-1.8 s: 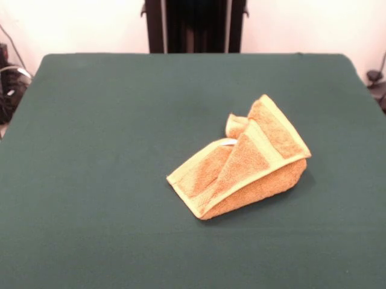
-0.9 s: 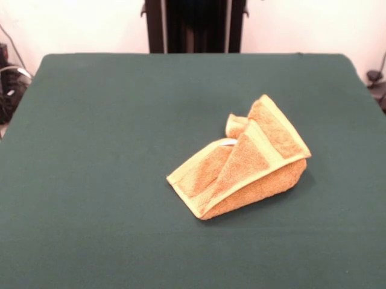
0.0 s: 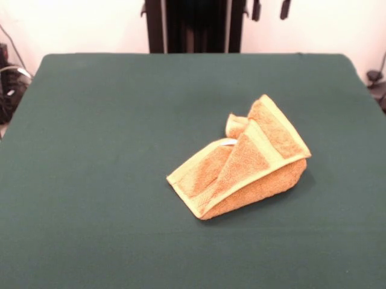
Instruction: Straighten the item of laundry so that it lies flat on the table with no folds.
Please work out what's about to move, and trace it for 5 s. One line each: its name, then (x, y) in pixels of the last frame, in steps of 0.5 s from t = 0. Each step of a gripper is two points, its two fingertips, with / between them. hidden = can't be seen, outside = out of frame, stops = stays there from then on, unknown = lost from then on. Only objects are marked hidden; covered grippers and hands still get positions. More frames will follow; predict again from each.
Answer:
red robot gripper: (255, 20)/(283, 19) (249, 26)/(276, 24) (244, 36)/(271, 34) (242, 40)/(268, 39) (242, 43)/(269, 42) (246, 47)/(272, 45) (246, 53)/(272, 52) (245, 60)/(271, 59) (245, 62)/(271, 61) (245, 65)/(272, 64) (245, 67)/(272, 66)

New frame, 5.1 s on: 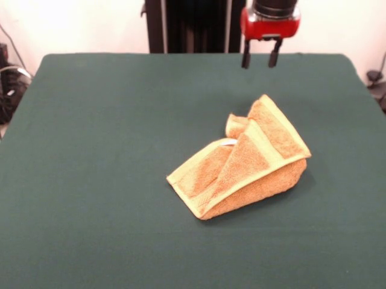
red robot gripper: (245, 68)/(272, 67) (244, 74)/(270, 73) (243, 77)/(270, 76) (244, 81)/(271, 79) (243, 85)/(270, 83) (243, 85)/(270, 84) (242, 85)/(269, 84) (242, 85)/(268, 83) (243, 85)/(269, 84) (242, 86)/(269, 84) (240, 91)/(266, 90)

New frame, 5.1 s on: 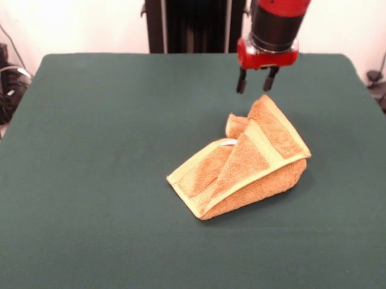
red robot gripper: (239, 93)/(266, 91) (239, 100)/(266, 98) (238, 101)/(264, 99) (238, 102)/(264, 99) (238, 107)/(266, 105) (240, 110)/(269, 108) (241, 111)/(272, 109) (242, 112)/(273, 110) (245, 115)/(275, 113) (248, 121)/(279, 120) (248, 121)/(279, 119)

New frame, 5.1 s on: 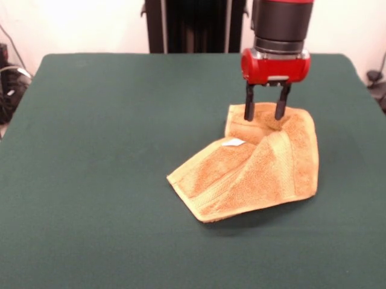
red robot gripper: (249, 120)/(279, 119) (249, 120)/(279, 119) (249, 119)/(279, 118) (249, 117)/(279, 116) (254, 116)/(284, 115) (263, 115)/(293, 113) (265, 113)/(294, 111) (271, 110)/(299, 108) (273, 109)/(302, 107) (274, 109)/(302, 107) (270, 112)/(298, 109)

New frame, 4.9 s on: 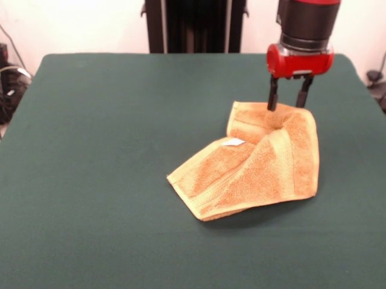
red robot gripper: (271, 111)/(299, 108) (267, 116)/(294, 113) (263, 120)/(289, 117) (261, 121)/(287, 117) (265, 119)/(276, 114) (262, 118)/(274, 113) (262, 118)/(274, 113) (262, 118)/(274, 113) (262, 118)/(274, 113) (261, 116)/(273, 111) (258, 107)/(269, 102)

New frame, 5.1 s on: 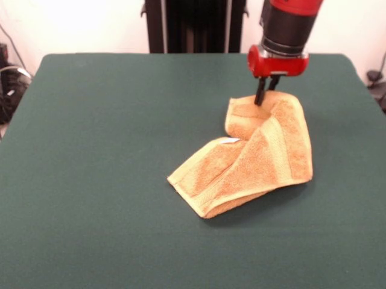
orange towel: (251, 156) (249, 153) (248, 152) (249, 149) (250, 146) (250, 143) (249, 140) (250, 135) (252, 131) (252, 128) (253, 128)
red robot gripper: (258, 105)/(268, 100) (252, 100)/(263, 95) (249, 99)/(260, 94) (250, 97)/(261, 92) (251, 95)/(261, 90) (249, 92)/(259, 88) (245, 88)/(255, 83) (248, 82)/(258, 77) (252, 76)/(262, 72) (253, 73)/(263, 68) (255, 70)/(265, 66)

